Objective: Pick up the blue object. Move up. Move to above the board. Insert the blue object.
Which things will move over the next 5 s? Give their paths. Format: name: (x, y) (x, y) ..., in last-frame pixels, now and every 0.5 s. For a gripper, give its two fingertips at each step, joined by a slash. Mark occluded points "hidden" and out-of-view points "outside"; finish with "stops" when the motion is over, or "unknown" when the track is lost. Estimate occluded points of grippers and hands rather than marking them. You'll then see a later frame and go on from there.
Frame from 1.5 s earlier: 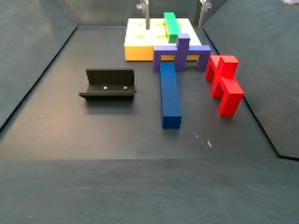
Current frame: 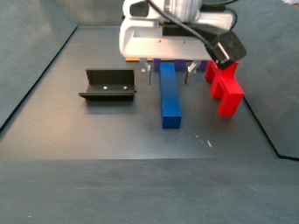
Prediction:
blue rectangular bar: (171, 95) (171, 95) (169, 95) (170, 96) (171, 91) (176, 69) (180, 46) hidden hidden hidden hidden
gripper: (149, 81)/(184, 83) (148, 90)/(181, 90) (159, 91)/(174, 91) (160, 90)/(175, 90) (160, 92)/(175, 92) (162, 81)/(177, 81) (165, 38)/(184, 38) outside outside outside outside

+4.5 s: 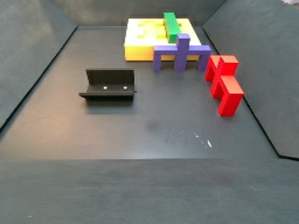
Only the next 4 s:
blue rectangular bar: hidden hidden (150, 2) (150, 12) (150, 21) (151, 26) (151, 27) stops
gripper: outside outside outside (144, 6)/(156, 6) (145, 19)/(156, 20) (145, 23)/(156, 24) stops

